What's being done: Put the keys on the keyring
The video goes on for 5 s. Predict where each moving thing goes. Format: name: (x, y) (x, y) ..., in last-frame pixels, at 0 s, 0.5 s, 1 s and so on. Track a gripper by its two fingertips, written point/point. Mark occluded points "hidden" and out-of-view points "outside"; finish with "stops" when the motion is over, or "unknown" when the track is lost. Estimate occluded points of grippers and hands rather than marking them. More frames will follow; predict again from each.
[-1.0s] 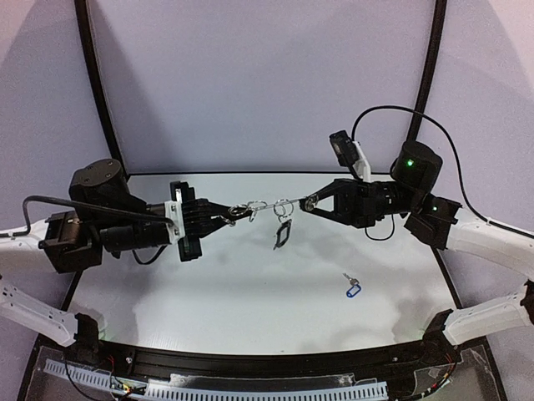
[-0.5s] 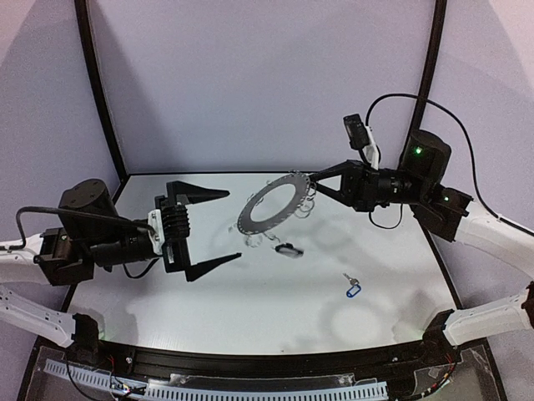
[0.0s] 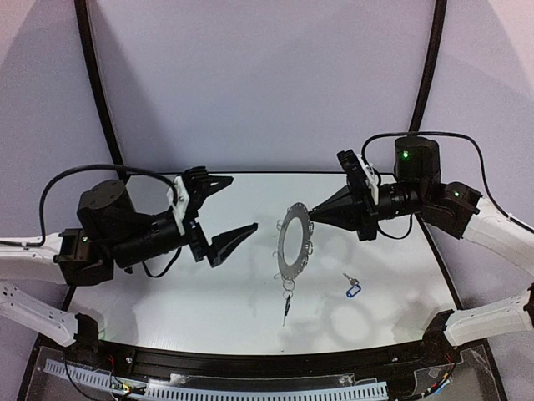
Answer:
metal disc with keyrings: (294, 241) (294, 259) (289, 265) (290, 268) (293, 273) (298, 277) (295, 281) (285, 288) (274, 295) stops
key with black tag: (287, 308) (294, 301) (277, 306) (290, 315) (288, 323) (301, 315) (297, 322) (279, 324) (257, 323) stops
left gripper: (233, 179)/(258, 225) (277, 203)/(286, 221) (296, 232)/(296, 241) (296, 240)/(297, 247) (300, 245)/(300, 252) (303, 248)/(302, 252) (297, 249)/(296, 253) (285, 239)/(288, 247) (259, 221)/(268, 236) (161, 199)/(165, 221) (132, 211)/(136, 231)
right gripper: (309, 213)/(310, 217) (305, 228)/(306, 233) (299, 237)/(299, 242) (298, 244)/(299, 249) (300, 248)/(300, 253) (300, 252)/(301, 256) (300, 248)/(302, 255) (300, 241)/(299, 257) (305, 230)/(304, 256) (359, 213)/(368, 234) (374, 220)/(377, 243)

